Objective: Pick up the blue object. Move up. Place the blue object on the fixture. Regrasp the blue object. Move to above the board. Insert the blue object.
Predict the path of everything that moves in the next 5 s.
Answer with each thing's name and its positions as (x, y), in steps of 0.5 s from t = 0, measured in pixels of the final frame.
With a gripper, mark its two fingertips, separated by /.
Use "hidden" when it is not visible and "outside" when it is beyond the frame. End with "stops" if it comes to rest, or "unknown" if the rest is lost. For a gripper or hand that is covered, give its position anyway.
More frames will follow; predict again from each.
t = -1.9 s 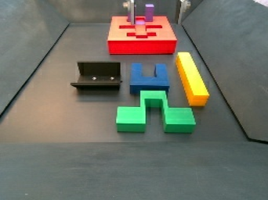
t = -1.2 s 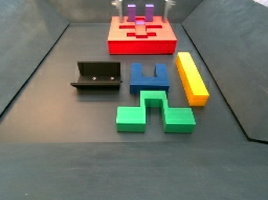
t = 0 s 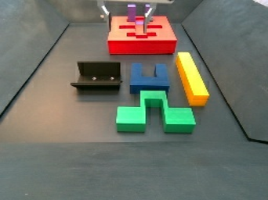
gripper: (109, 29)/(142, 31) (113, 40)/(144, 42) (121, 47)/(151, 49) (126, 52)/(155, 54) (127, 53)/(156, 55) (127, 56)/(155, 58) (125, 59)/(153, 61) (122, 62)/(149, 63) (123, 65)/(150, 66) (128, 67)/(154, 68) (129, 67)/(156, 67)

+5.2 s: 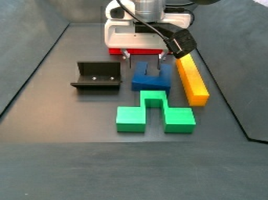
blue U-shaped block: (152, 78) (152, 78) (154, 78) (155, 76) (155, 76) (155, 76) (156, 67) (152, 55) (144, 47) (136, 36) (127, 24)
gripper: (129, 66)/(156, 68) (130, 66)/(156, 68) (131, 70)/(157, 72) (136, 69)/(148, 70) (136, 68)/(148, 69) (136, 69)/(148, 70) (136, 56)/(149, 57) (132, 49)/(145, 50) (124, 36)/(138, 39) (113, 22)/(127, 24) (103, 9)/(117, 10)

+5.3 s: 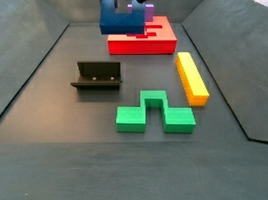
blue U-shaped block: (122, 18) (122, 14) (121, 11) (118, 13) (114, 17) (109, 21) (102, 23) (95, 28) (93, 40) (95, 51) (97, 62)
gripper: (100, 4)/(115, 5) outside outside (94, 11)/(108, 9) (91, 16)/(104, 14) (88, 7)/(102, 8) (86, 1)/(102, 4) (71, 9)/(87, 11) (72, 30)/(87, 31) (74, 46)/(89, 47) (78, 50)/(92, 50)

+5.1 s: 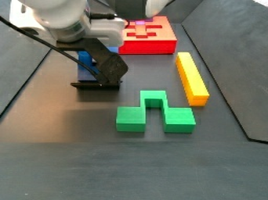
gripper: (78, 52)/(92, 52) (73, 53)/(98, 54) (64, 45)/(97, 45) (58, 37)/(93, 37) (59, 36)/(93, 34) (62, 33)/(94, 30) (67, 28)/(97, 25) (69, 19)/(98, 21) (67, 19)/(95, 22) (61, 26)/(91, 28) (63, 30)/(95, 31)

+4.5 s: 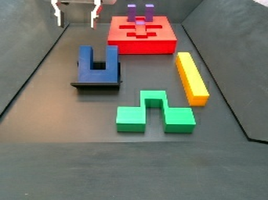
blue U-shaped block: (98, 65) (98, 65) (98, 65) (98, 65) (98, 65) (98, 65) (96, 65) (92, 65) (91, 65) (92, 65) (92, 62)
gripper: (61, 26)/(91, 28) (63, 30)/(95, 31) (65, 37)/(97, 37) (67, 45)/(98, 45) (65, 50)/(96, 50) (63, 54)/(94, 56) (61, 54)/(92, 56) (63, 55)/(93, 57) (71, 54)/(85, 55) (72, 54)/(86, 55) (74, 55)/(87, 56)

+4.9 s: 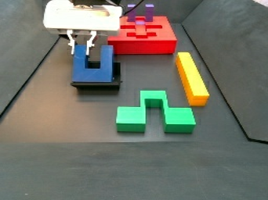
blue U-shaped block: (93, 65) (88, 49) (75, 1) hidden hidden hidden hidden hidden hidden (128, 4) (136, 16)
gripper: (74, 55)/(87, 56) (68, 37)/(82, 38) outside outside outside outside outside outside outside outside (116, 5)/(128, 6)

